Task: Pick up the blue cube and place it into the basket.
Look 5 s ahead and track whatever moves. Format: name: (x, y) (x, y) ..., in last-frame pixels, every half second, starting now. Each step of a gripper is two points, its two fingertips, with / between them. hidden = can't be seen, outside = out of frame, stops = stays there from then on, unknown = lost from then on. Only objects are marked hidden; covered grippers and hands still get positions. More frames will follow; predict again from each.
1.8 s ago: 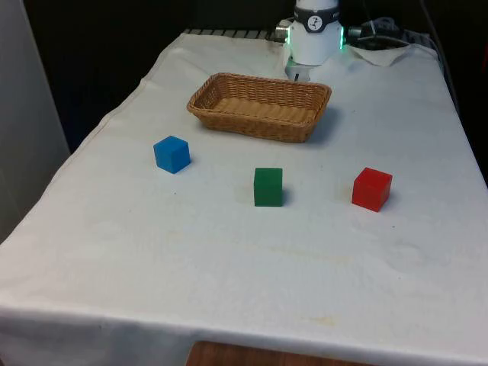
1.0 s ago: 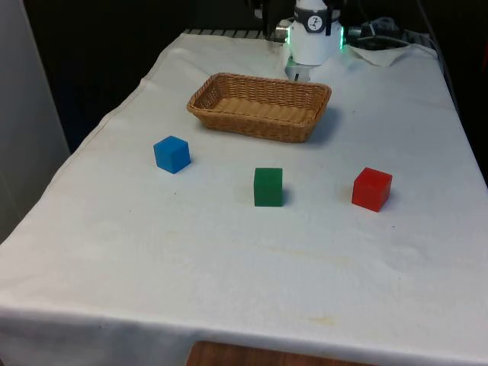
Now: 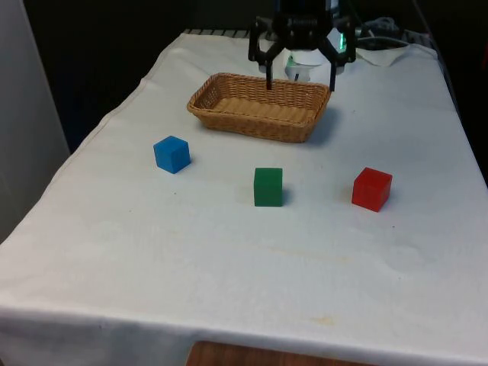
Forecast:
green cube: (268, 187) (268, 187) (268, 187) (268, 187) (268, 187) (268, 187) (268, 187) (267, 187) (267, 187) (267, 177) (265, 154)
black robot gripper: (269, 89)/(332, 91) (267, 110)/(328, 110) (262, 130)/(321, 129) (252, 148)/(310, 147) (248, 166)/(302, 165) (243, 181)/(296, 181) (242, 189)/(291, 189) (251, 194)/(284, 194) (251, 194)/(284, 194) (251, 183)/(284, 183) (248, 161)/(282, 161)

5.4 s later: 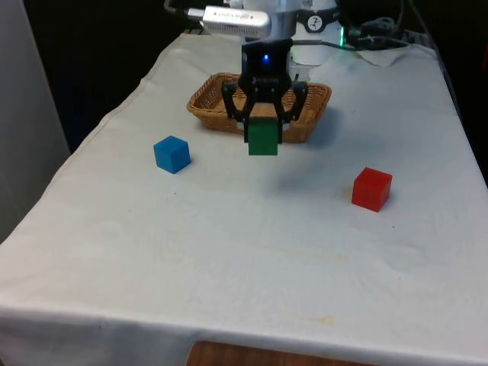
green cube: (263, 136) (258, 110) (251, 85) (246, 68) (242, 59) (238, 52) (242, 45) (247, 43) (255, 51) (257, 70) (257, 89)
black robot gripper: (246, 143)/(280, 143) (241, 116)/(275, 117) (233, 91)/(268, 92) (230, 75)/(263, 75) (226, 66)/(259, 66) (223, 58)/(254, 58) (227, 51)/(257, 51) (233, 50)/(263, 49) (241, 58)/(270, 56) (244, 75)/(271, 75) (245, 94)/(270, 95)

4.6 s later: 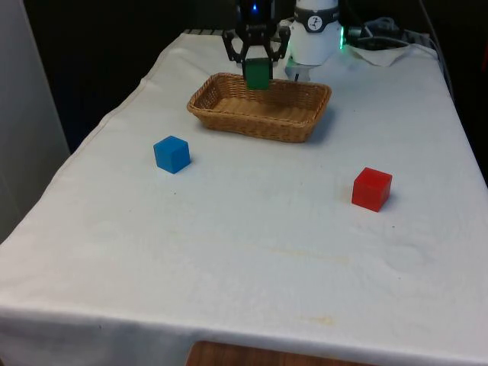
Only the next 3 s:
green cube: (258, 74) (257, 93) (255, 103) stops
black robot gripper: (245, 79)/(271, 79) (245, 98)/(270, 99) (242, 108)/(268, 109) (235, 104)/(275, 105) (232, 96)/(274, 97) (227, 85)/(271, 87) (222, 80)/(267, 81)

